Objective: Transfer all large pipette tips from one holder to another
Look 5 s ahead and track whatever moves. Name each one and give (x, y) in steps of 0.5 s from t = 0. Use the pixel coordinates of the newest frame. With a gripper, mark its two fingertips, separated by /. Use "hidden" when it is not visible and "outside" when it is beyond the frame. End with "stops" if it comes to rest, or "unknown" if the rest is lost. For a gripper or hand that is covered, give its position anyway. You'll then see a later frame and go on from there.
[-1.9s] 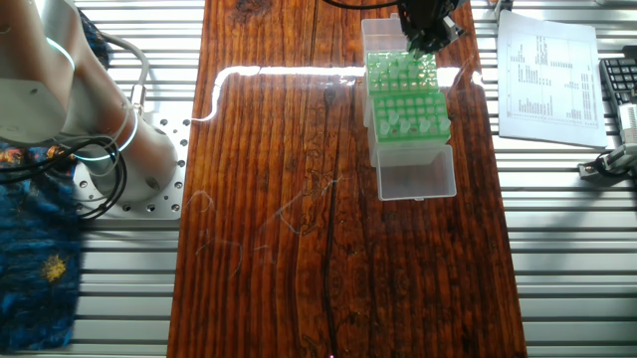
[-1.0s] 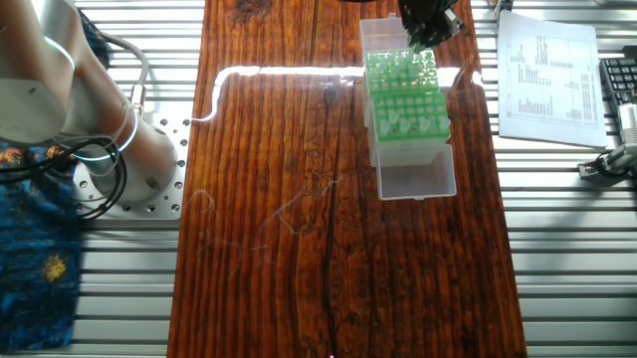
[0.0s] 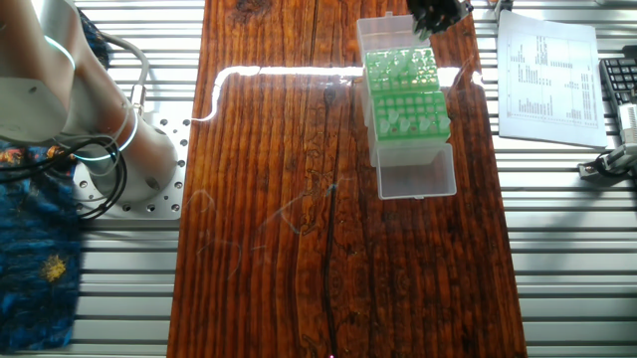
large clear pipette tip: (411, 58) (414, 52) (417, 45) (420, 39) (424, 32) (429, 24) (438, 21) (444, 26) (439, 44) (436, 56) (435, 65)
gripper: (418, 36)/(421, 39) (424, 31)/(428, 34) (426, 23)/(430, 26) (429, 15)/(433, 18) (434, 6)/(438, 9) outside outside (450, 10)/(455, 13) (440, 31)/(445, 34) (443, 44)/(449, 46) (441, 50)/(447, 52)

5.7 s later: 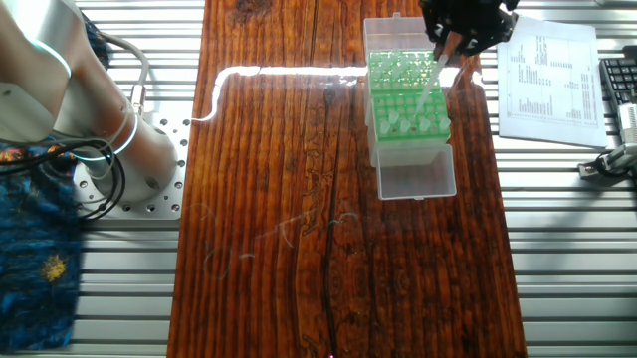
large clear pipette tip: (434, 77) (433, 78) (431, 81) (429, 85) (429, 86) (421, 101) (412, 118) (408, 125) stops
gripper: (439, 58)/(444, 60) (435, 61)/(441, 63) (436, 64)/(441, 66) (435, 65)/(441, 68) (435, 67)/(440, 70) (432, 67)/(444, 72) (435, 57)/(447, 63) (432, 48)/(442, 54) (425, 49)/(433, 57) (421, 58)/(427, 67) (420, 65)/(426, 73)

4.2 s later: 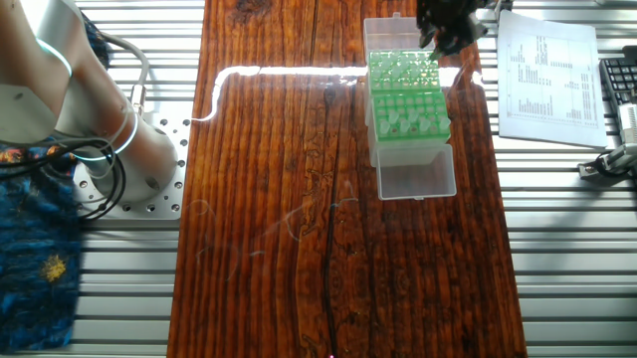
gripper: (423, 50)/(431, 58) (421, 61)/(427, 69) (418, 66)/(424, 74) (415, 67)/(421, 75) (416, 67)/(421, 75) (416, 63)/(421, 71) (415, 56)/(421, 64) stops

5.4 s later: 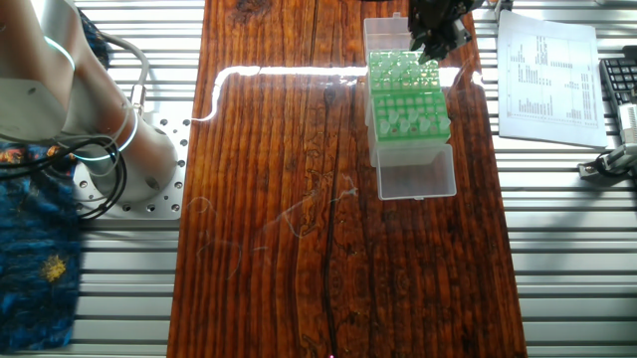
gripper: (414, 53)/(421, 61) (414, 53)/(421, 61) (413, 53)/(420, 61) (415, 53)/(421, 61) (414, 52)/(420, 61) (416, 56)/(422, 64) (423, 56)/(428, 64) (424, 63)/(429, 72) (424, 64)/(428, 72) (420, 66)/(425, 74) (415, 68)/(420, 76)

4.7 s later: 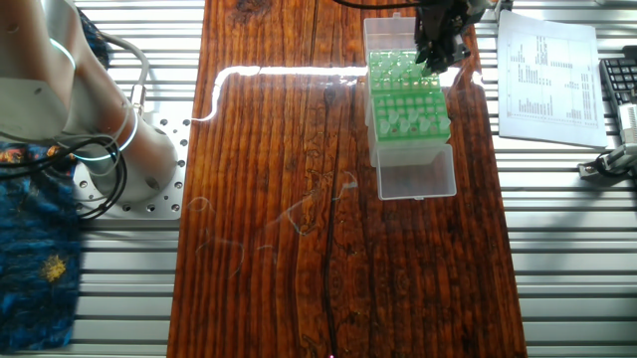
large clear pipette tip: (412, 80) (412, 80) (412, 80) (412, 80) (412, 80) (412, 80) (412, 80) (412, 77) (413, 73) (418, 67) (423, 61)
gripper: (420, 66)/(424, 74) (414, 69)/(418, 77) (415, 68)/(419, 77) (415, 68)/(419, 76) (414, 68)/(419, 76) (416, 71)/(418, 74) (416, 68)/(418, 71) (416, 63)/(418, 67) (418, 58)/(421, 61) (423, 53)/(426, 57) (430, 43)/(433, 47)

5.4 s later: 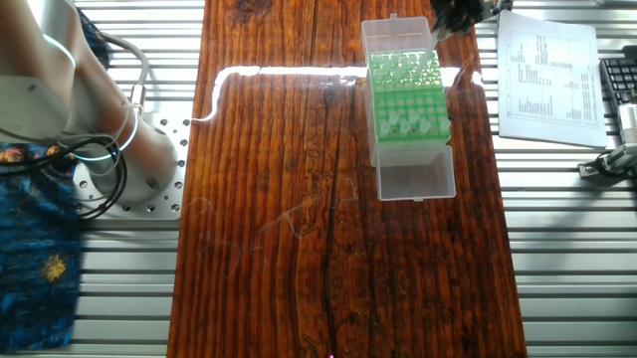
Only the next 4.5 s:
large clear pipette tip: (427, 57) (437, 45) (445, 38) (453, 46) (459, 57) (459, 72) (459, 78) (457, 81) (452, 86) (447, 89)
gripper: (436, 33)/(439, 37) (446, 18)/(449, 22) (457, 8)/(461, 12) (460, 22)/(465, 25) (466, 42)/(471, 45) (463, 55)/(469, 59) (465, 59)/(471, 62) (463, 62)/(468, 65) (459, 65)/(464, 68) (454, 68)/(459, 71)

